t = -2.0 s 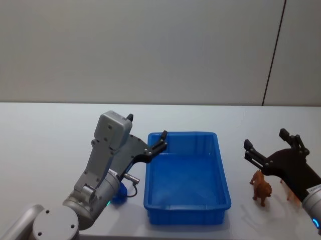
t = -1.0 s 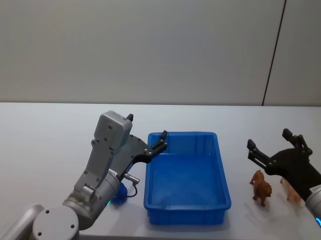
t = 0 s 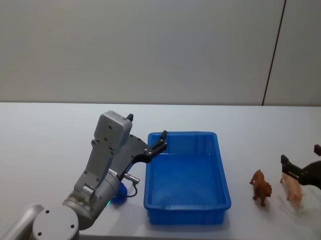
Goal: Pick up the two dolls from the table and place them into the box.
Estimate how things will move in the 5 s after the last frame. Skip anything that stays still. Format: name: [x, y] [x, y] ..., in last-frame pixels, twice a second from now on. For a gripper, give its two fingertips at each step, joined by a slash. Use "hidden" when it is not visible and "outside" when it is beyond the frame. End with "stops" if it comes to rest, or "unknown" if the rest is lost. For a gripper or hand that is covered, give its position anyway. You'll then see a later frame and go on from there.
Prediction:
pink toy pig: [292, 187] [292, 187] [292, 186] [291, 183] [291, 176] [289, 153] [268, 129] [227, 140] [195, 169] [179, 185] [179, 185]
robot's right gripper: [282, 160]/[313, 150] [282, 178]/[312, 167] [280, 192]/[308, 182] [283, 196]/[302, 189] [287, 188]/[297, 185] [286, 163]/[297, 159] [264, 138]/[274, 133] [219, 140]/[229, 134] [196, 155]/[214, 142] [204, 158]/[230, 140] [232, 171]/[259, 154]

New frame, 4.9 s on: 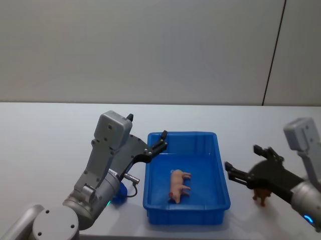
pink toy pig: [179, 185] [179, 185] [179, 185] [179, 185] [179, 185] [179, 185] [179, 185] [176, 184] [173, 181] [171, 179] [171, 179]
brown toy lion: [261, 187] [261, 187] [260, 186] [260, 184] [260, 183] [255, 159] [230, 140] [205, 181] [197, 188] [189, 196] [189, 196]
robot's right gripper: [226, 168]/[253, 151] [249, 183]/[276, 167] [250, 196]/[276, 181] [250, 201]/[271, 189] [253, 193]/[265, 187] [248, 169]/[260, 163] [224, 153]/[235, 146] [198, 158]/[214, 148] [198, 154]/[225, 138] [224, 152]/[251, 136] [236, 155]/[263, 139]

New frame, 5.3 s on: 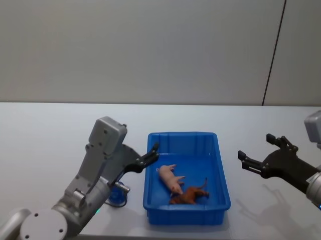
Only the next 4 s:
round blue toy: [118, 193] [118, 193] [118, 193] [118, 193] [118, 193] [118, 193] [117, 174] [117, 151] [143, 125]
robot's left gripper: [123, 126]/[154, 143] [108, 146]/[138, 162] [101, 163]/[129, 179] [101, 173]/[127, 188] [107, 177]/[131, 192] [115, 182]/[128, 191] [115, 174]/[124, 181] [118, 141]/[125, 147] [145, 116]/[150, 121]

